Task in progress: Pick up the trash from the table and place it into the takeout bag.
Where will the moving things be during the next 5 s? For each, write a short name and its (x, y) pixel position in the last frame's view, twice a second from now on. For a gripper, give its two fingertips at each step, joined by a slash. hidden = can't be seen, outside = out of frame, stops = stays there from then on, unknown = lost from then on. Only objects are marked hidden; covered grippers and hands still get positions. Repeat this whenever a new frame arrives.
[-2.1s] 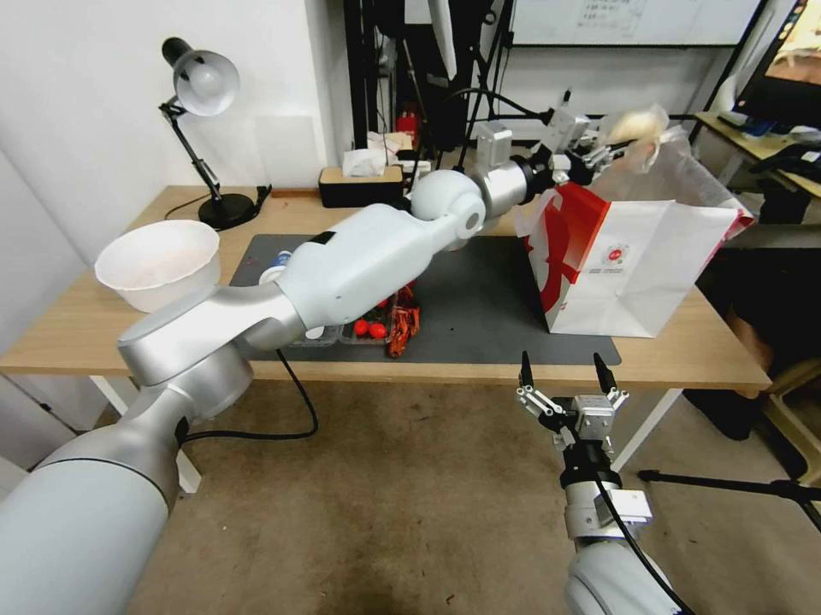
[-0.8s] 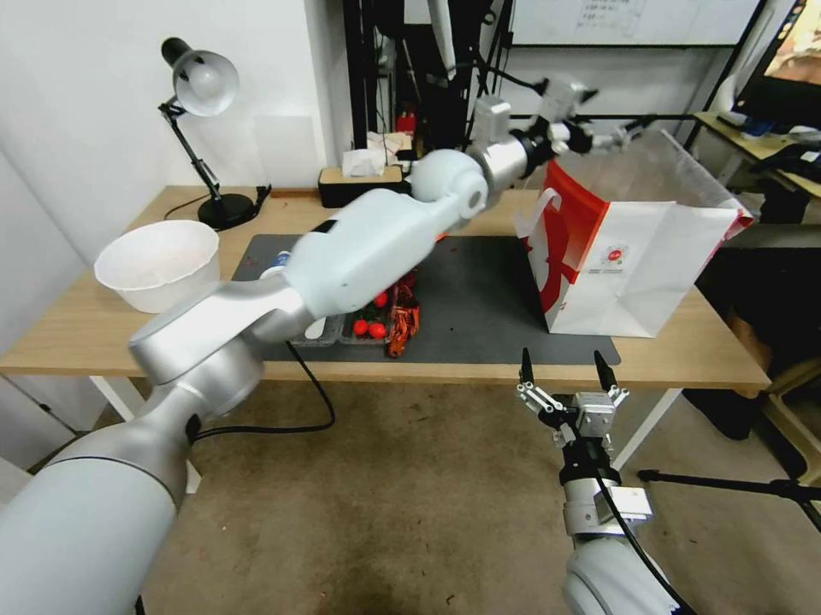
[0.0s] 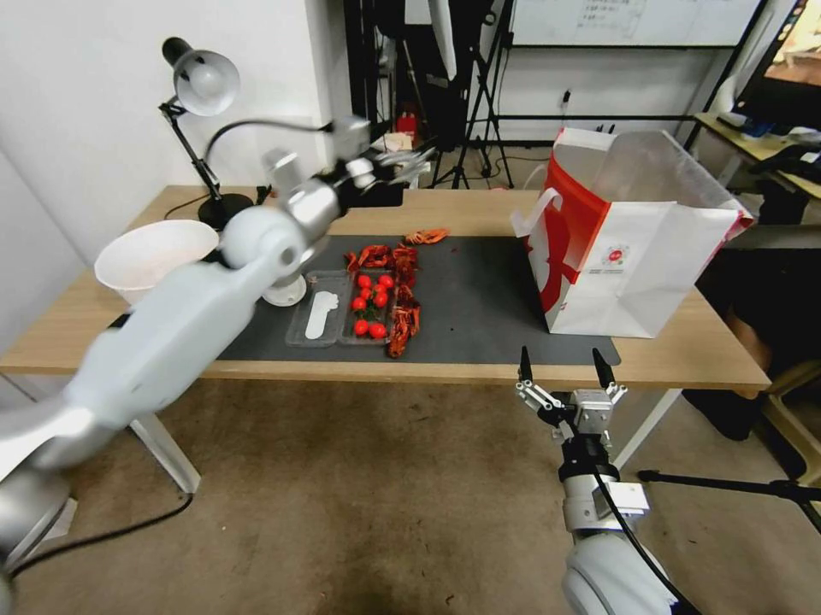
robot's left gripper: (391, 123)/(437, 138) (290, 179)/(338, 195) (209, 256)/(264, 265) (186, 314)/(246, 319) (177, 337)/(239, 341) (185, 365)/(246, 370) (209, 331)/(268, 336) (238, 294)/(291, 296) (244, 287)/(296, 285) (253, 280)/(304, 277) (254, 281)/(304, 278)
robot's right gripper: (594, 348)/(526, 347) (587, 353)/(520, 351) (583, 355)/(517, 354) (581, 357)/(515, 356) (577, 367)/(512, 366) (576, 370)/(511, 369) (577, 370)/(512, 369) (578, 367)/(513, 365) stops

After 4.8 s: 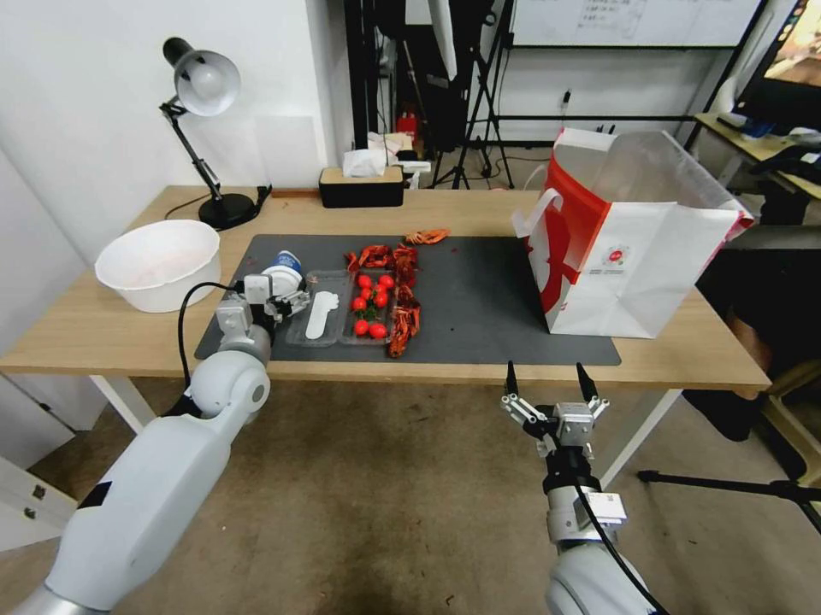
blue and white paper cup: (282, 278) (281, 276) (285, 263) (323, 221) (446, 146) (577, 124) (654, 128) (653, 142) hidden hidden hidden
robot's left gripper: (254, 279)/(304, 277) (261, 280)/(304, 278) (267, 273)/(300, 272) (312, 223)/(345, 226) (431, 144)/(467, 153) (515, 115)/(555, 128) (626, 122)/(671, 140) (616, 140)/(667, 162) (589, 112)/(652, 130) (470, 95)/(526, 103) (376, 135)/(426, 141)
robot's right gripper: (579, 364)/(514, 362) (577, 363)/(512, 361) (578, 363)/(512, 361) (579, 363)/(513, 361) (584, 363)/(518, 360) (585, 363)/(519, 361) stops

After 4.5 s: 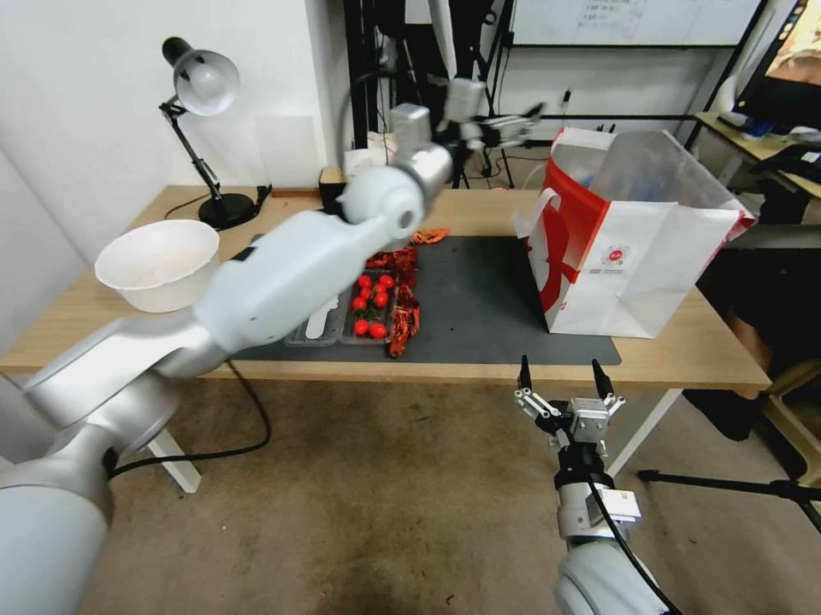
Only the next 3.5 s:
robot's left gripper: (470, 95)/(526, 103) (376, 135)/(426, 141) (284, 180)/(336, 188) (252, 216)/(306, 226) (216, 271)/(275, 279) (175, 329)/(238, 332) (167, 350)/(230, 351) (170, 356)/(234, 358)
robot's right gripper: (593, 360)/(526, 356) (590, 359)/(523, 356) (586, 360)/(519, 358) (581, 365)/(515, 362) (579, 367)/(513, 365) (578, 369)/(513, 367) stops

